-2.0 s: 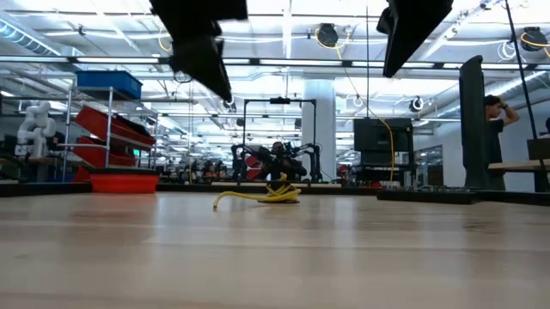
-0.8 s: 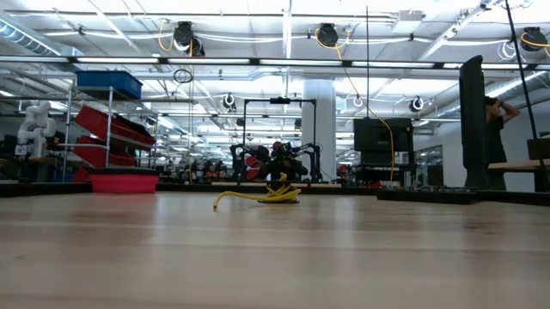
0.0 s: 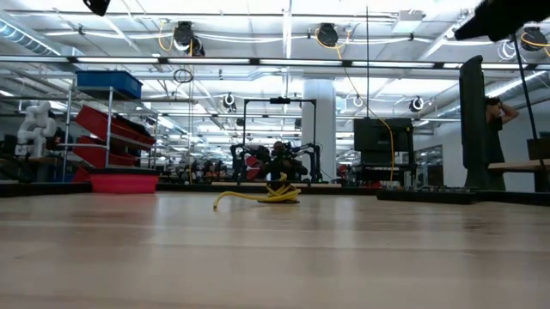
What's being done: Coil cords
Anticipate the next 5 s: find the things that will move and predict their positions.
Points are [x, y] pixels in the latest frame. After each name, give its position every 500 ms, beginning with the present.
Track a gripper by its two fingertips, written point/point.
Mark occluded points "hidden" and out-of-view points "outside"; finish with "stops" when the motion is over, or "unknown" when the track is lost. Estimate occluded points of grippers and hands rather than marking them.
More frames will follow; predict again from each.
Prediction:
robot's left gripper: outside [150, 28]/[150, 28] [166, 52]/[166, 52] [169, 80]/[169, 80] [167, 84]/[167, 84] [160, 90]/[160, 90] [157, 104]/[157, 104] [149, 88]/[149, 88] [140, 89]/[140, 89] [132, 77]/[132, 77] [132, 72]/[132, 72]
robot's right gripper: [462, 24]/[462, 24] [468, 33]/[468, 33] [470, 37]/[470, 37] [465, 65]/[465, 65] [461, 48]/[461, 48] [450, 73]/[450, 73] [447, 83]/[447, 83] stops

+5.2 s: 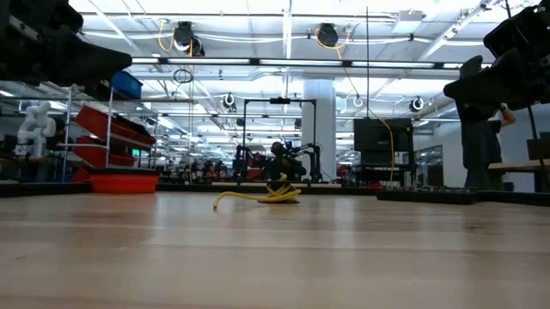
robot's right gripper: [450, 85]/[450, 85] [450, 85]/[450, 85] [450, 85]/[450, 85] [452, 84]/[452, 84] [463, 52]/[463, 52] stops

